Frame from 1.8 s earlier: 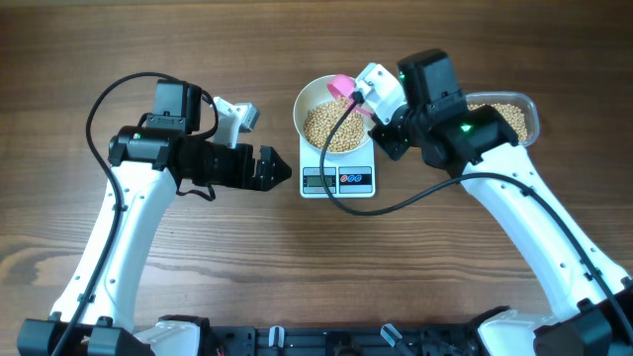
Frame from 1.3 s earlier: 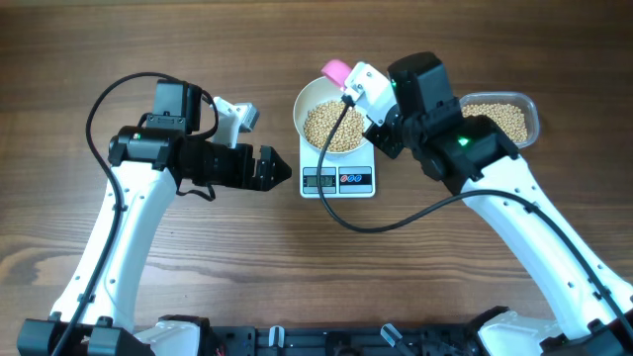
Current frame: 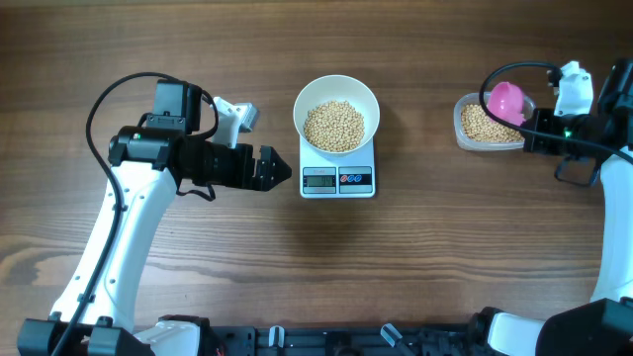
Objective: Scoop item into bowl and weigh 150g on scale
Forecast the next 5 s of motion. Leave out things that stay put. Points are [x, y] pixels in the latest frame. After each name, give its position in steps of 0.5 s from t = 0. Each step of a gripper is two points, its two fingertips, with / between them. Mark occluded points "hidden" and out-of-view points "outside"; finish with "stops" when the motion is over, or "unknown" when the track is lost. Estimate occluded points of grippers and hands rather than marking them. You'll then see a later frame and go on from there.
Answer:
pink measuring scoop: [508, 105] [518, 103] [529, 107] [531, 116] [530, 120] [526, 119] [515, 118] [502, 118] [490, 119] [482, 123] [482, 124]
robot's right gripper: [523, 129]/[524, 129] [525, 125]/[525, 125] [531, 127]/[531, 127] [531, 138]/[531, 138] [526, 145]/[526, 144] [521, 141]/[521, 141] [514, 143]/[514, 143] [499, 148]/[499, 148] [481, 148]/[481, 148] [485, 145]/[486, 145] [493, 148]/[493, 148]

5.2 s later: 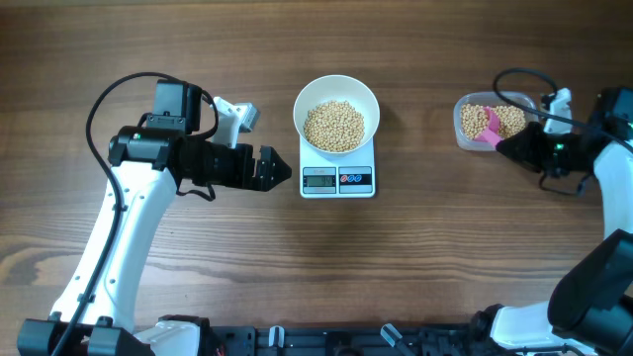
pink measuring scoop: [482, 124] [484, 124] [492, 125] [500, 126] [501, 126] [480, 125] [419, 119] [383, 103] [368, 101] [354, 100] [348, 95]
robot's right gripper: [500, 147]/[500, 148] [508, 147]/[508, 148] [519, 145]/[519, 145] [534, 152]/[534, 152] [527, 157]/[527, 157] [513, 159]/[513, 159] [454, 147]/[454, 147] [422, 124]/[422, 124] [405, 109]/[405, 109] [389, 111]/[390, 111] [383, 114]/[383, 114]

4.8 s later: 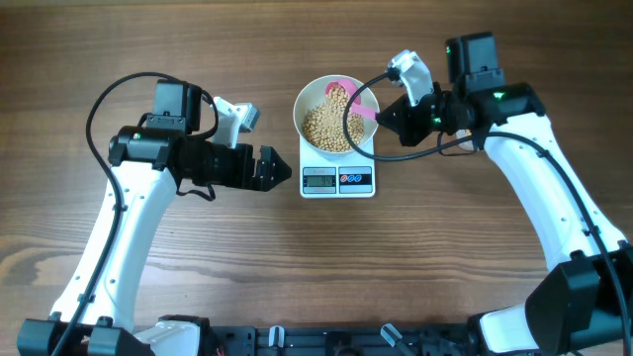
pink measuring scoop: [345, 99] [352, 89] [347, 90] [342, 92] [340, 81] [350, 61] [398, 40] [515, 62] [519, 105] [506, 116] [506, 117]
robot's right gripper: [380, 118]/[381, 117] [386, 110]/[387, 110] [379, 113]/[379, 112] [375, 113]/[375, 113] [374, 99]/[374, 99] [373, 99]/[373, 98] [441, 62]/[442, 61] [532, 103]/[532, 102] [533, 131]/[534, 131] [516, 134]/[516, 134] [508, 134]/[508, 134]

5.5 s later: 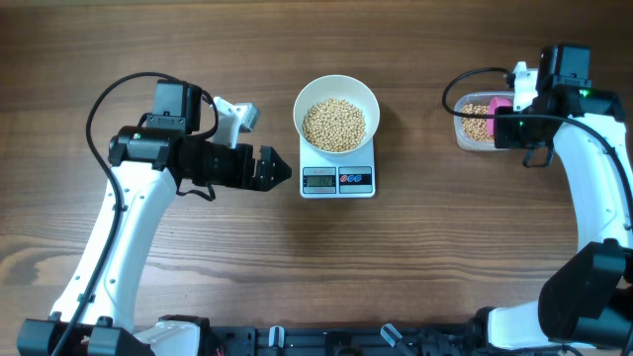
pink measuring scoop: [500, 118] [485, 118] [477, 122] [478, 121] [491, 118] [510, 115] [500, 106] [465, 84] [426, 83] [387, 89] [347, 94]
robot's right gripper: [506, 134]/[507, 134] [493, 132]/[493, 132] [486, 139]/[486, 139] [482, 138]/[482, 138] [503, 134]/[503, 134] [529, 138]/[529, 138] [537, 133]/[537, 134] [509, 116]/[509, 116] [425, 95]/[426, 95] [376, 115]/[376, 115] [383, 115]/[383, 114]

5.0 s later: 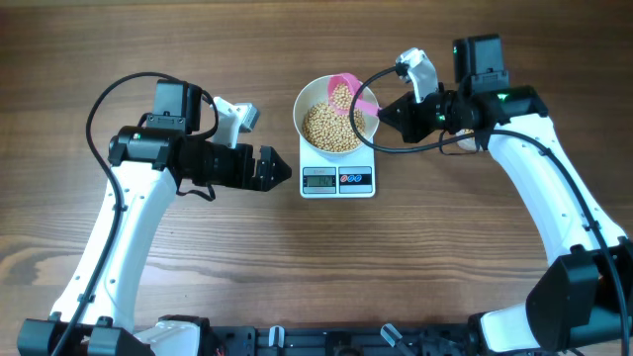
pink measuring scoop: [347, 94] [346, 96] [346, 97] [345, 91] [345, 80] [347, 85] stops

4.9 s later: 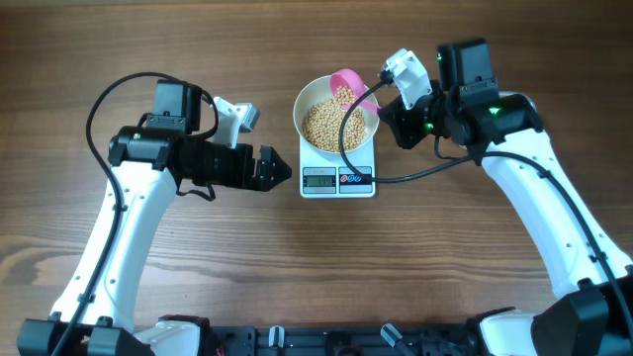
pink measuring scoop: [349, 88] [350, 88] [350, 87] [353, 83] [368, 73] [415, 55] [464, 50] [511, 76] [524, 95] [519, 98] [513, 100]
robot's right gripper: [382, 113]/[382, 113] [382, 112]/[382, 112] [383, 112]/[383, 111] [382, 110]/[383, 110] [402, 96]/[402, 96] [439, 83]/[440, 83] [501, 79]/[501, 79] [535, 108]/[536, 108] [545, 131]/[545, 132] [525, 136]/[526, 136] [524, 128]/[524, 128]

